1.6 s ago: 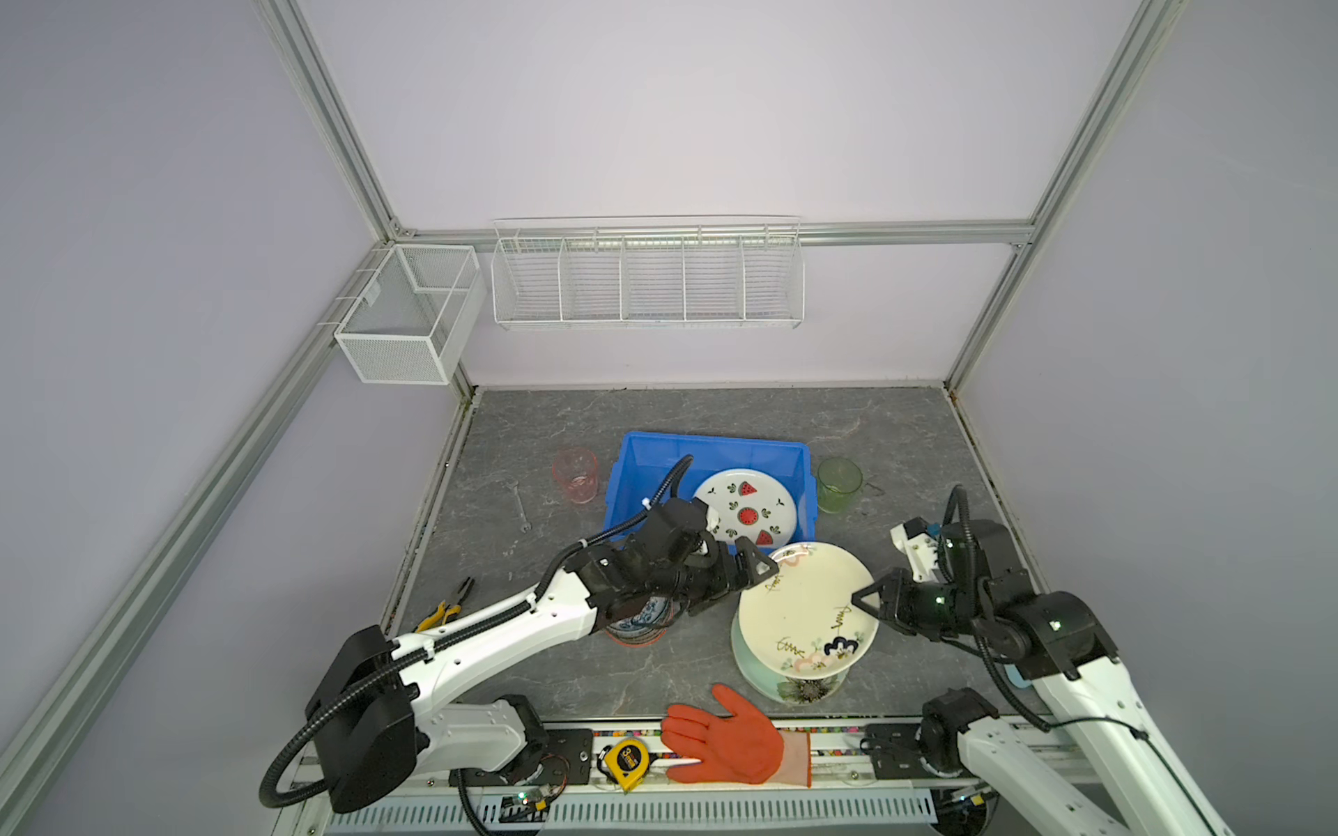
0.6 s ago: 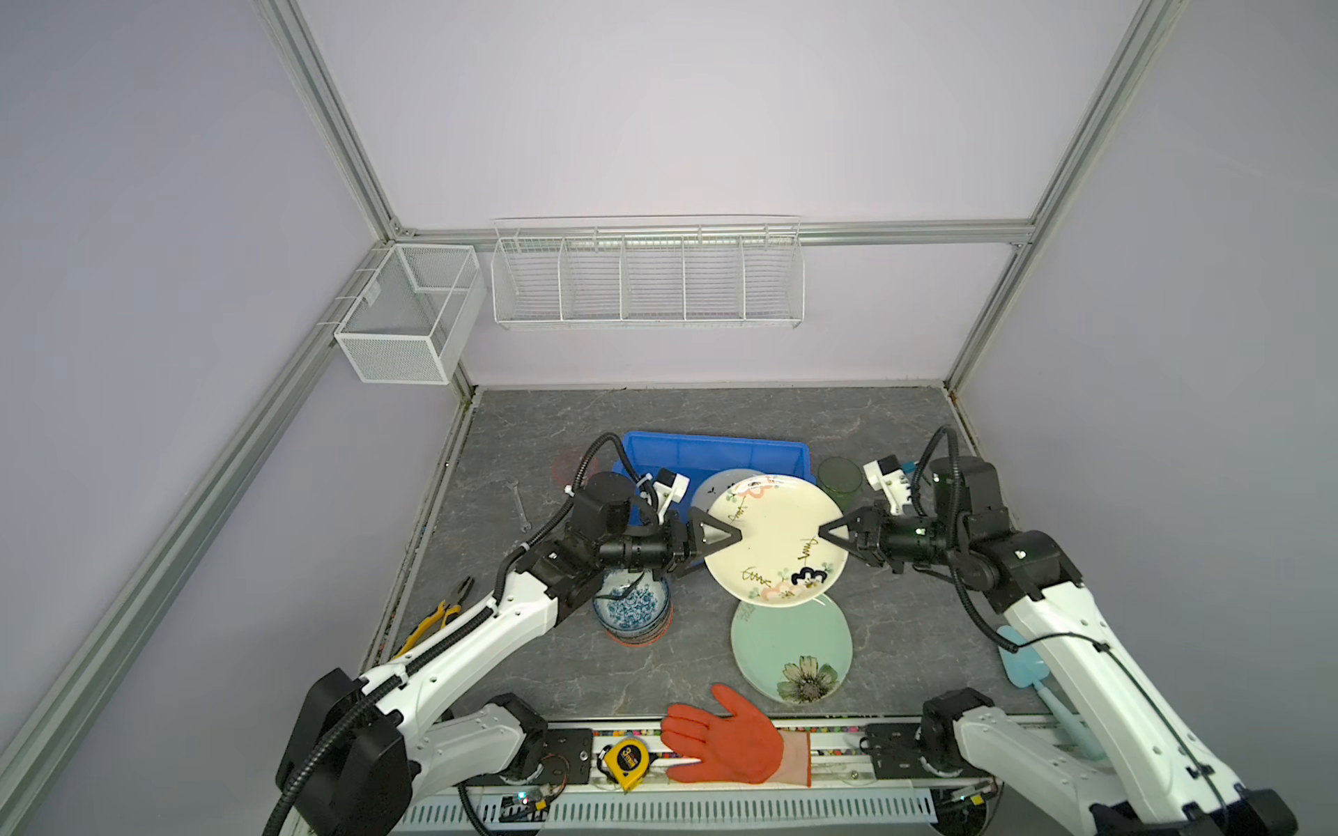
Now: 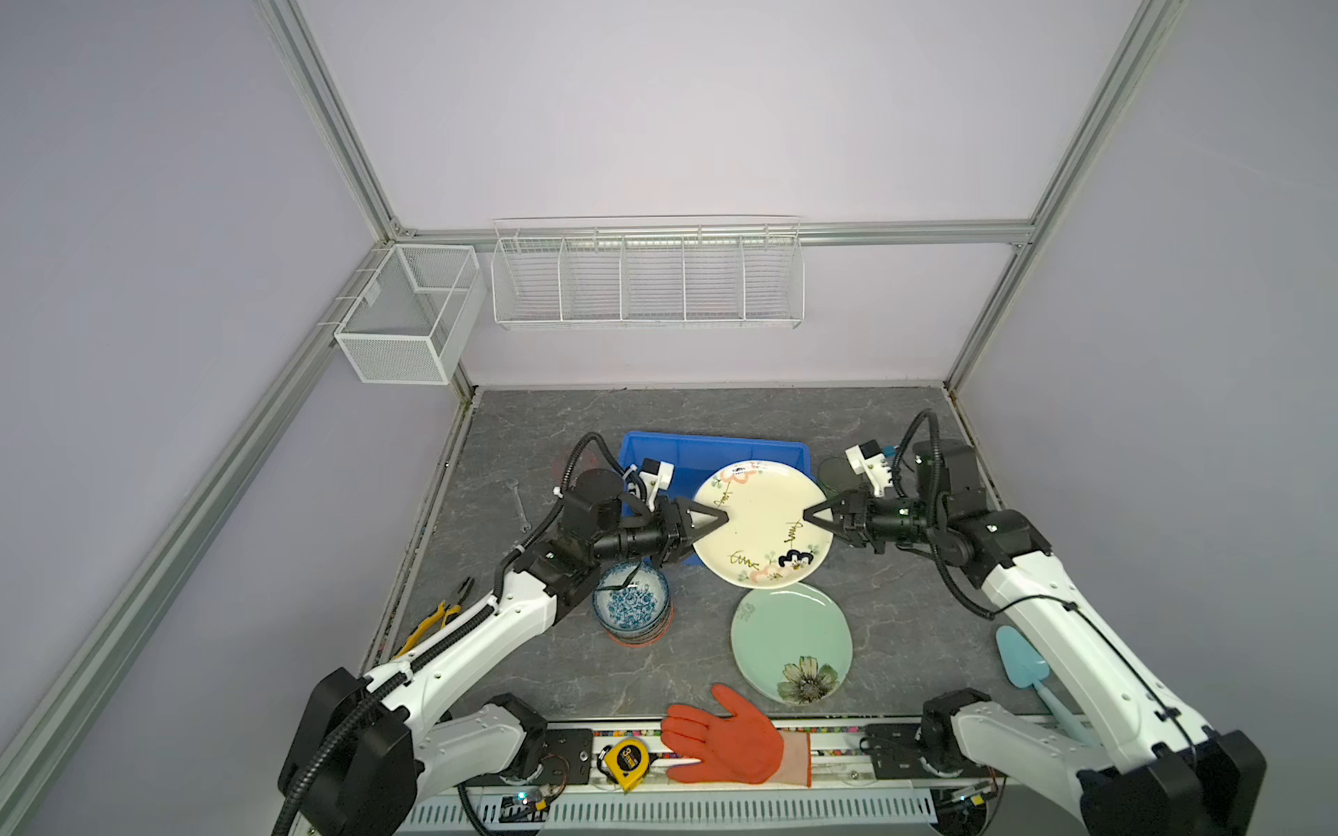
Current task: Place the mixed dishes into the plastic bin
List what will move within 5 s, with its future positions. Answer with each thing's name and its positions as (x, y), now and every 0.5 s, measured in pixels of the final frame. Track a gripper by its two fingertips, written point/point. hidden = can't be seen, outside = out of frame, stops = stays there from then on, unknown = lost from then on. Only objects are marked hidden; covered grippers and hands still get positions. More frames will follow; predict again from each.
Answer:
cream plate with painted figures: (761, 522) (764, 522) (766, 519) (754, 502) (736, 482) (730, 473) (733, 479) (740, 492) (746, 502) stops
robot's left gripper: (718, 529)/(725, 518) (722, 523)/(725, 517) (730, 522)/(732, 518) (721, 512)/(723, 508) (695, 479)/(697, 475) (696, 476)/(699, 473) (703, 479)/(706, 477) (709, 488)/(712, 486) (715, 496)/(719, 494) stops
robot's right gripper: (803, 515)/(805, 517) (803, 512)/(805, 514) (813, 515)/(815, 517) (811, 509)/(825, 522) (821, 525)/(847, 542) (835, 548)/(866, 564) (841, 559)/(874, 575) (844, 570)/(879, 585) (846, 578)/(882, 593) stops

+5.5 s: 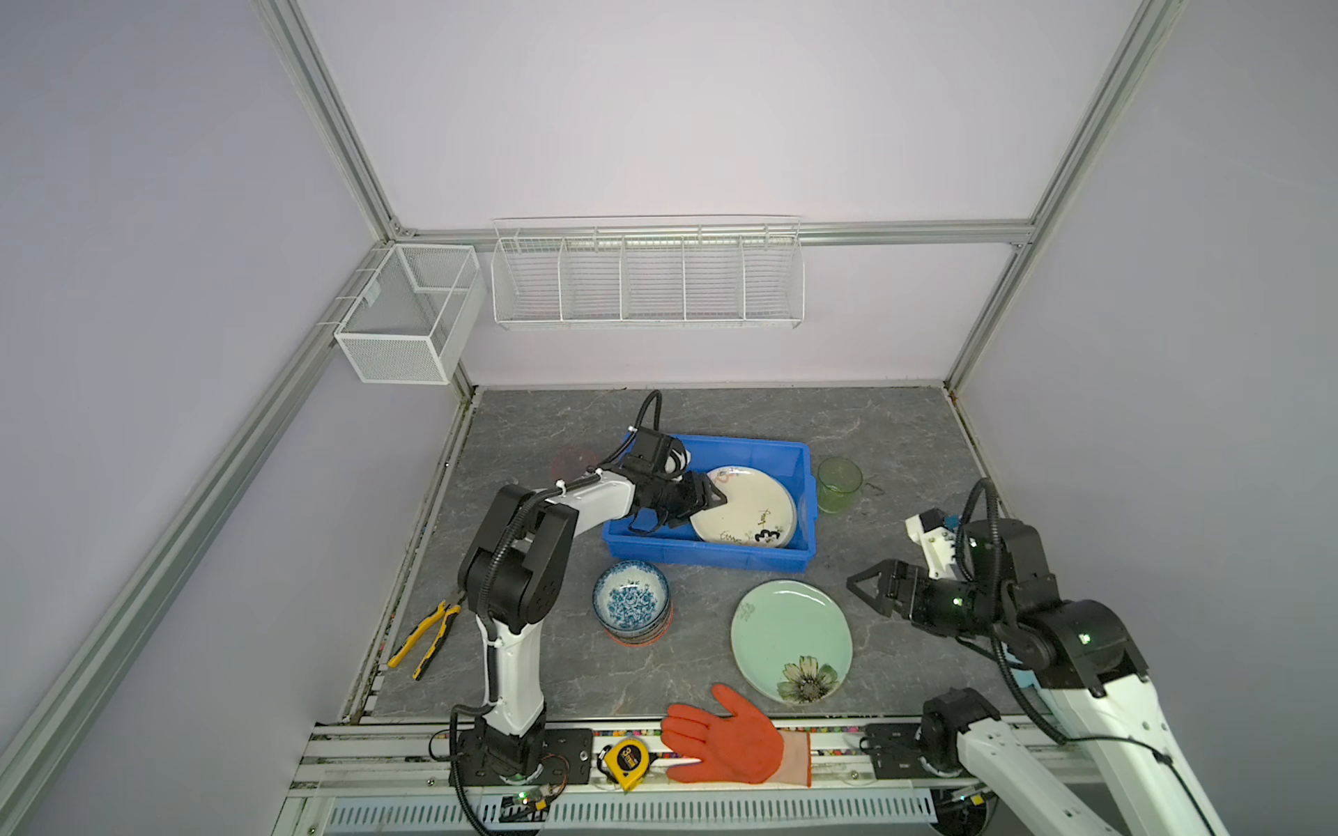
robot's left gripper: (704, 514)/(727, 502) (697, 513)/(723, 502) (697, 511)/(725, 502) (685, 507)/(721, 499) (672, 483)/(720, 472) (656, 512)/(708, 501) (678, 548)/(732, 540) (712, 601)/(767, 597) (722, 619)/(776, 613) (718, 629)/(772, 623) (728, 631)/(779, 622)
robot's right gripper: (848, 583)/(885, 599) (848, 583)/(884, 599) (846, 582)/(883, 599) (845, 589)/(882, 605) (842, 599)/(881, 617) (834, 605)/(874, 625) (829, 619)/(869, 640) (821, 621)/(859, 642) stops

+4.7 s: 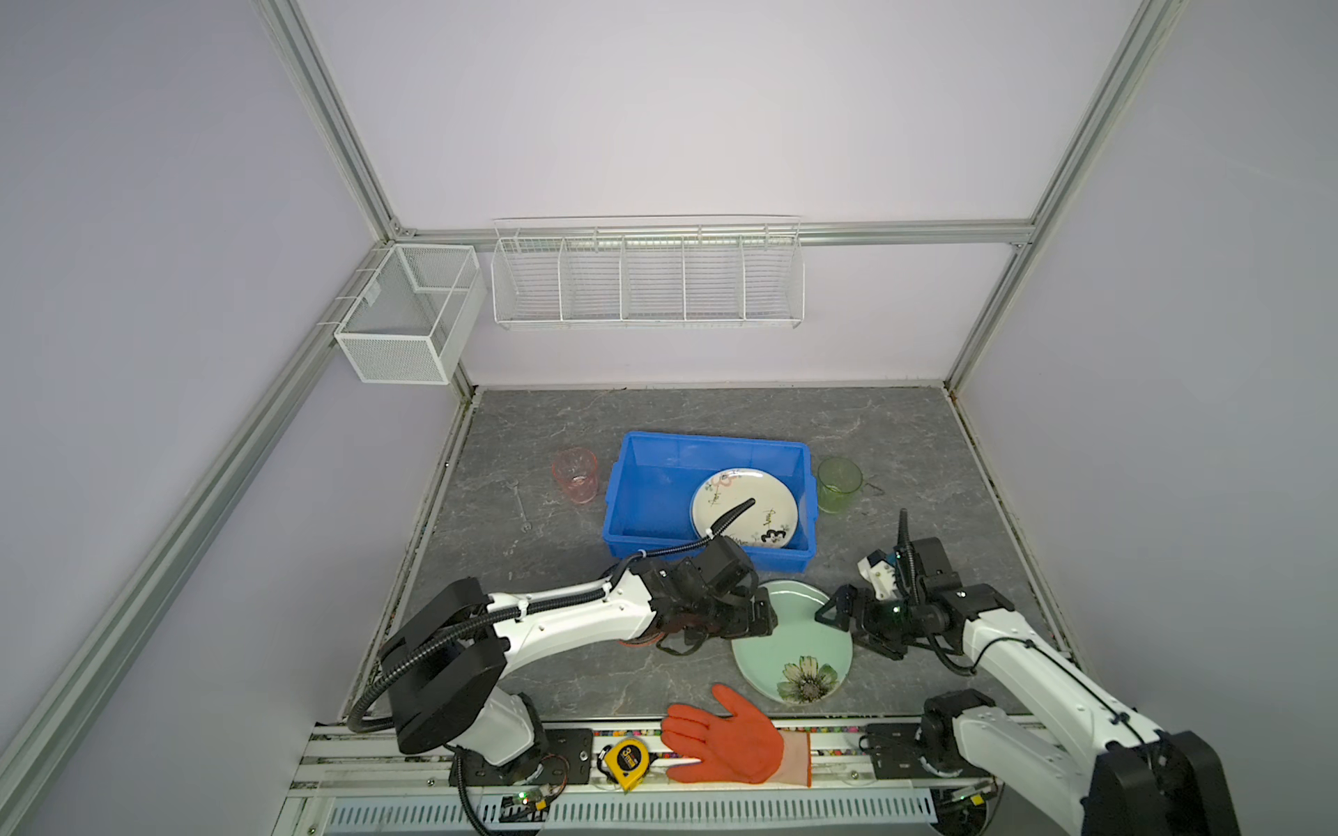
robot's right gripper: (816, 618)/(852, 639) (813, 620)/(849, 642) (809, 624)/(846, 644) (811, 621)/(849, 641) (815, 620)/(854, 640) (819, 615)/(855, 637) (829, 616)/(852, 631) (835, 619)/(849, 628) (841, 624)/(844, 625) (846, 625)/(849, 627) (854, 615)/(857, 617)

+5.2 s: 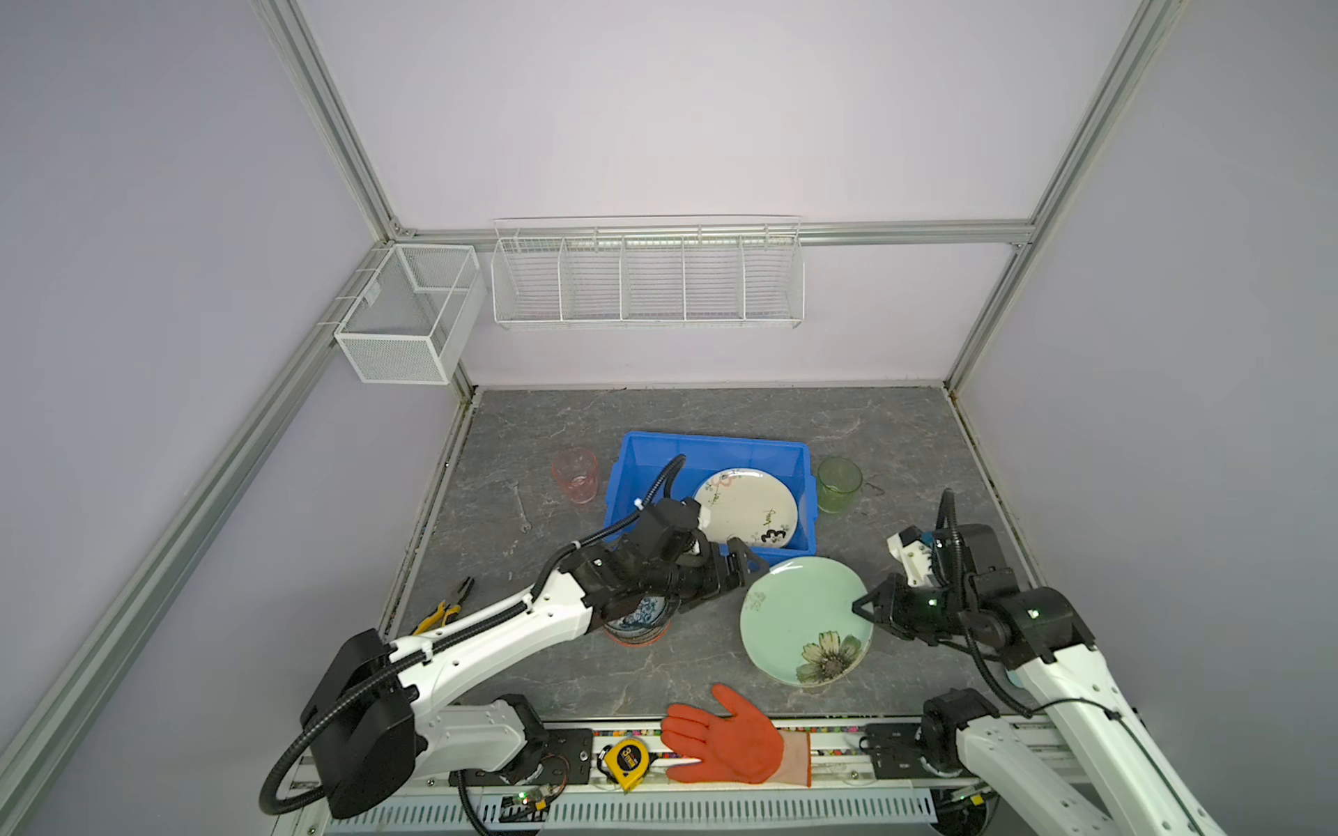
pale green flower plate: (807, 621) (792, 587) (771, 543) (757, 531) (755, 527) (747, 524) (736, 518) (720, 490) (725, 478) (728, 483) (738, 483)
robot's left gripper: (722, 589)/(766, 570) (687, 572)/(722, 549) (711, 562)/(737, 541) (716, 540)/(727, 527) (717, 535)/(720, 531) (712, 532)/(715, 528) (700, 531)/(703, 527) (685, 492)/(688, 488) (694, 479)/(697, 475) (695, 486)/(699, 483) (710, 486)/(714, 483)
robot's right gripper: (854, 608)/(857, 610) (843, 570)/(845, 572) (819, 534)/(821, 536) (804, 522)/(806, 524) (803, 519)/(805, 521) (804, 518)/(810, 523) (808, 516)/(824, 530) (833, 542)/(860, 557) (849, 566)/(880, 582) (855, 580)/(888, 599) (860, 588)/(894, 607)

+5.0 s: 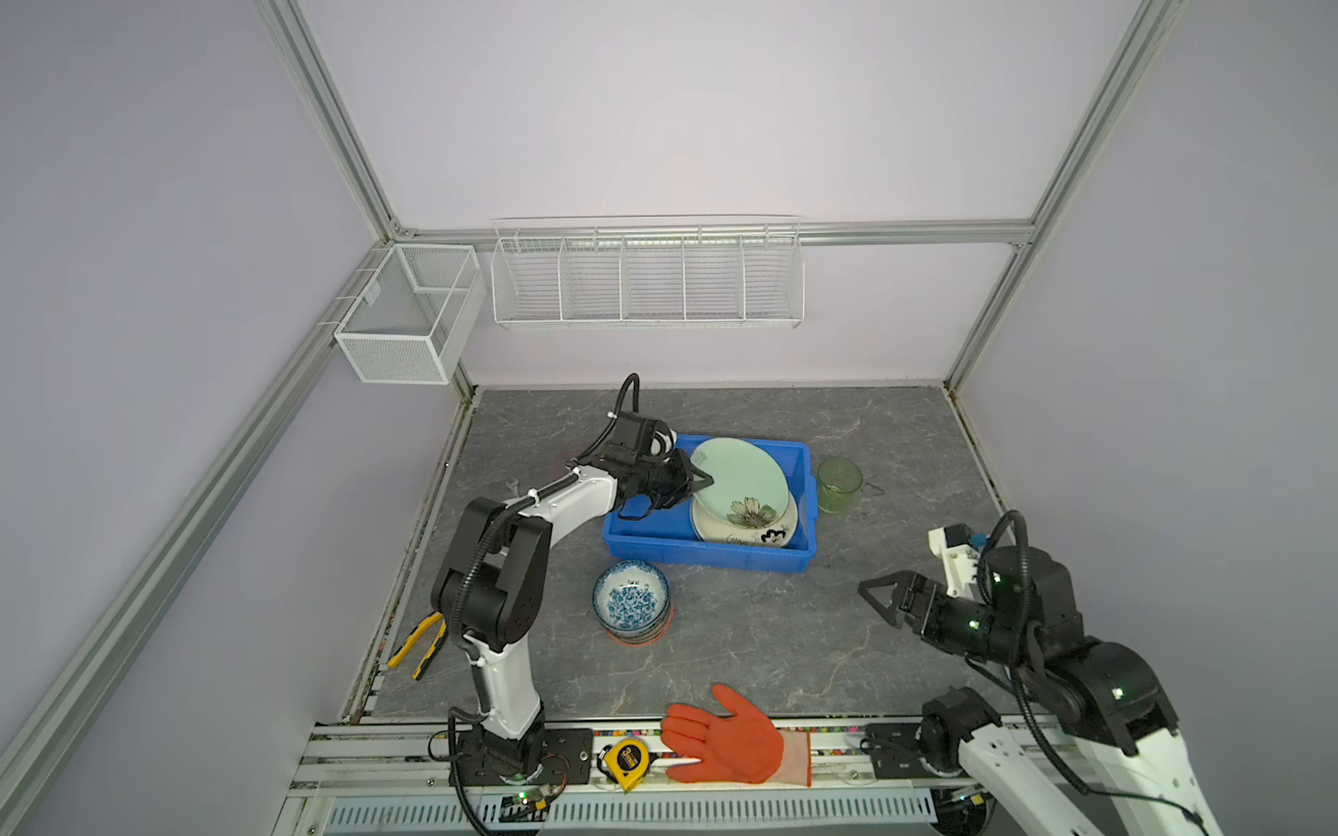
robot's left gripper: (709, 485)/(712, 482) (716, 494)/(720, 491) (721, 496)/(725, 493) (721, 496)/(725, 494) (718, 500)/(729, 493) (708, 511)/(725, 502) (705, 503)/(726, 496) (697, 512)/(723, 505) (692, 511)/(725, 505) (670, 484)/(720, 477) (638, 464)/(688, 456)
robot's right gripper: (860, 587)/(894, 606) (862, 592)/(897, 611) (862, 594)/(898, 614) (861, 597)/(897, 617) (861, 597)/(897, 617) (860, 598)/(896, 618) (860, 595)/(895, 615) (859, 596)/(895, 616) (860, 597)/(896, 617) (857, 595)/(903, 618) (833, 579)/(885, 592)

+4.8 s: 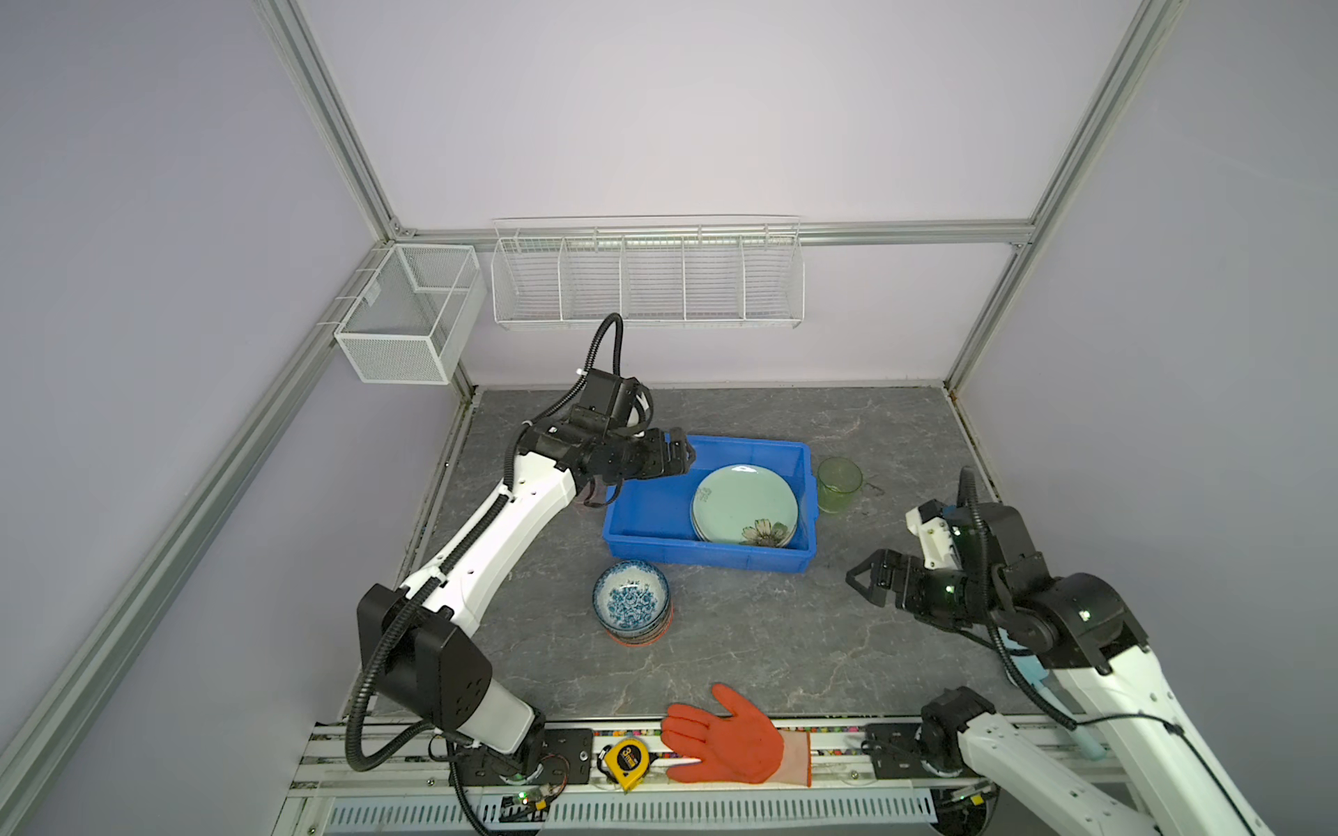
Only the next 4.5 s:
robot's left gripper: (642, 466)/(693, 457) (631, 467)/(681, 461) (640, 454)/(692, 451) (647, 456)/(700, 456) (601, 514)/(658, 507) (581, 596)/(627, 581) (590, 607)/(616, 598) (592, 609)/(614, 603) (594, 608)/(609, 604) (596, 608)/(600, 607)
robot's right gripper: (848, 578)/(896, 596) (788, 571)/(845, 572) (761, 574)/(820, 568) (761, 571)/(820, 566) (767, 564)/(822, 559) (760, 554)/(810, 549) stops

